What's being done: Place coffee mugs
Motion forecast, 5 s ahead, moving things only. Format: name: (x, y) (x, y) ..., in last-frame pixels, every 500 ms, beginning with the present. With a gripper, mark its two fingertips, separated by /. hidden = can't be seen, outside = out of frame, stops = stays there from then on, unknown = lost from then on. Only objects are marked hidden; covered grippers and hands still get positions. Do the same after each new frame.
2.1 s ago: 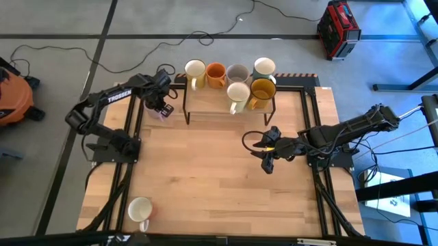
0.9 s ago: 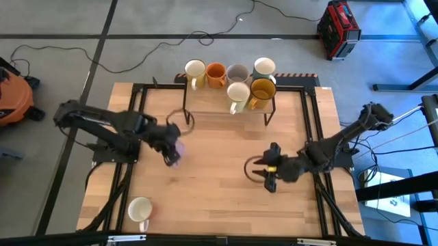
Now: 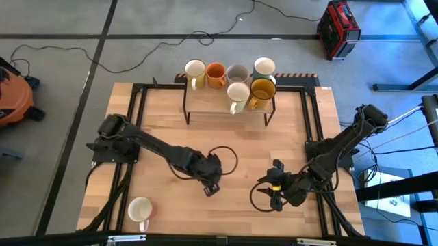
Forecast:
robot's left gripper: (211, 176)/(211, 177) (215, 176)/(216, 177) (214, 173)/(217, 178) (205, 178)/(207, 185) (202, 188)/(204, 194) (205, 186)/(206, 193) (212, 185)/(212, 192) (216, 189)/(216, 191) (219, 192)/(219, 192) (217, 181)/(217, 181) (216, 184)/(217, 192)

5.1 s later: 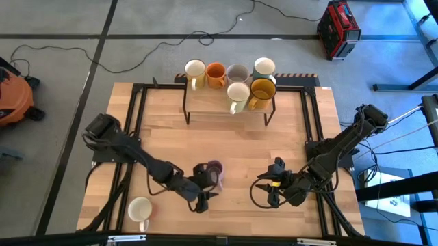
purple mug: (215, 172) (216, 170) (217, 168) (218, 164) (219, 160) (219, 153) (218, 146) (220, 138) (219, 121) (218, 103) (218, 97)
robot's left gripper: (217, 185)/(218, 194) (219, 186)/(221, 194) (223, 180)/(226, 187) (224, 188)/(225, 190) (224, 185)/(224, 188) (220, 173)/(221, 176) (219, 164)/(219, 167) (221, 162)/(221, 164) (222, 134)/(223, 136) (222, 120)/(223, 122) (224, 114)/(224, 116)

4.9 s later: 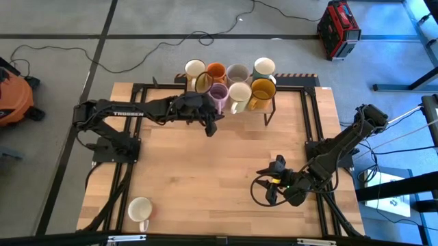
robot's left gripper: (223, 114)/(224, 116) (222, 114)/(223, 116) (222, 112)/(223, 114) (224, 111)/(226, 114) (220, 110)/(222, 114) (213, 108)/(215, 113) (207, 146)/(206, 152) (187, 181)/(186, 187) (148, 198)/(148, 204) (141, 197)/(141, 204) (142, 193)/(142, 200)

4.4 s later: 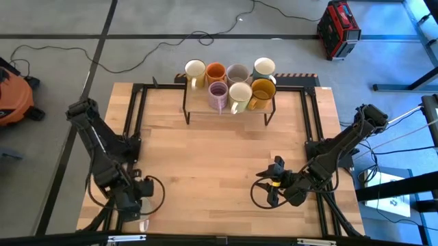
red mug with white interior: (142, 210) (143, 210) (143, 209) (142, 211) (141, 215) (139, 216) (147, 210) (176, 188) (194, 168) (197, 166) (199, 164)
robot's left gripper: (141, 198)/(140, 205) (142, 194)/(142, 201) (141, 194)/(141, 201) (141, 195)/(141, 202) (141, 197)/(141, 203) (141, 198)/(140, 205) (148, 198)/(148, 199) (177, 176)/(177, 176) (196, 157)/(196, 158) (200, 154)/(200, 156) (202, 150)/(202, 156)

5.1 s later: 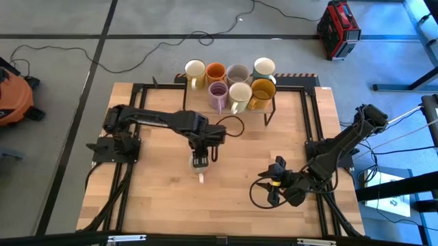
red mug with white interior: (200, 164) (200, 164) (200, 164) (200, 163) (199, 161) (198, 159) (200, 159) (205, 162) (203, 120) (199, 106) (198, 99)
robot's left gripper: (201, 149)/(202, 155) (201, 165)/(202, 172) (199, 183)/(201, 189) (200, 184)/(202, 190) (205, 177)/(208, 182) (207, 171)/(210, 176) (209, 176)/(210, 176) (210, 182)/(210, 184) (212, 140)/(212, 141) (207, 121)/(207, 122) (209, 114)/(209, 115)

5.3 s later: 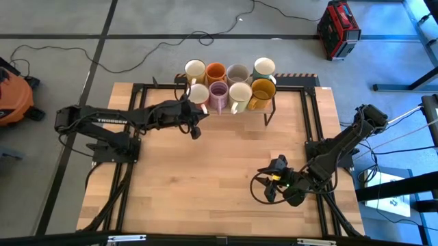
robot's left gripper: (208, 113)/(209, 114) (208, 111)/(208, 111) (207, 109)/(208, 113) (205, 110)/(207, 116) (195, 117)/(197, 124) (187, 156)/(187, 156) (179, 139)/(179, 139) (177, 133)/(177, 133) stops
robot's right gripper: (255, 178)/(258, 172) (255, 178)/(258, 172) (255, 178)/(258, 172) (255, 179)/(258, 173) (255, 180)/(258, 174) (241, 180)/(242, 178) (244, 158)/(244, 158) (258, 150)/(258, 150) (268, 149)/(268, 149) (278, 137)/(278, 137) (278, 137)/(278, 137)

